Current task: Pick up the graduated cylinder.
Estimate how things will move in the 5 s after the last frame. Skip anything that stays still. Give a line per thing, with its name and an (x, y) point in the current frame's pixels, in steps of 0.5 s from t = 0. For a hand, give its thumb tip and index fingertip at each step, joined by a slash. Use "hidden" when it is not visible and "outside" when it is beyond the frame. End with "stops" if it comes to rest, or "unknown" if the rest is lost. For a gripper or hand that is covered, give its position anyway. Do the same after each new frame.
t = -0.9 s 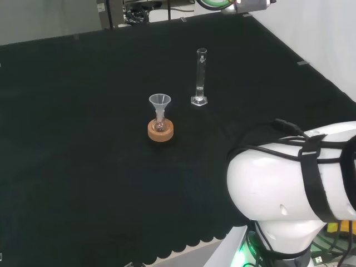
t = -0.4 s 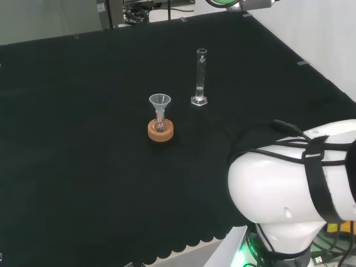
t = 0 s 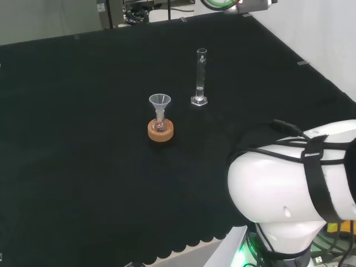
white and black robot hand: outside outside (186, 8)/(196, 0) (195, 25)/(202, 5) (201, 32)/(209, 13) (216, 11)/(222, 2) (216, 24)/(221, 7) (213, 43)/(217, 19) (212, 58)/(216, 36) (207, 67)/(211, 46) (201, 73)/(204, 52)

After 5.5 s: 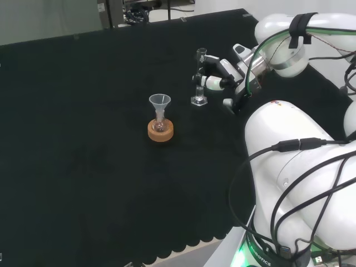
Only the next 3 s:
white and black robot hand: (194, 79)/(197, 58) (194, 79)/(196, 61) (195, 80)/(194, 65) (194, 80)/(194, 69) (194, 79)/(194, 71) (196, 76)/(196, 68) (198, 74)/(198, 65)

